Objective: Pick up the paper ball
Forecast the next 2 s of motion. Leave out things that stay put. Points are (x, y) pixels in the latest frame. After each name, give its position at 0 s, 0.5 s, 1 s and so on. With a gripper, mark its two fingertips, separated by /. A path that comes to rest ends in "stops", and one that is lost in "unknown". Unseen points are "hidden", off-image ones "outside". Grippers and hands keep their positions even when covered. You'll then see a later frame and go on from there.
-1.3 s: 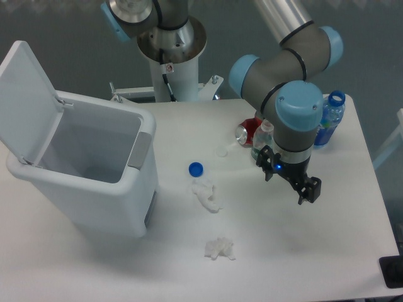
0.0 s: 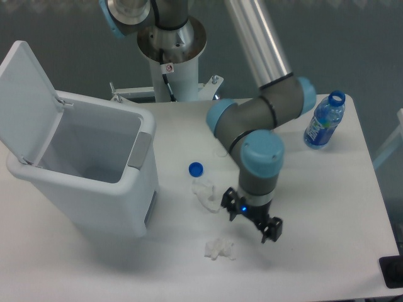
crumpled white paper ball: (219, 249) (219, 249) (223, 250) (233, 245) (262, 219)
gripper: (264, 238)/(234, 217) (236, 251)/(210, 231) (220, 245)/(218, 244) (238, 242)/(238, 242) (270, 211)/(270, 211)

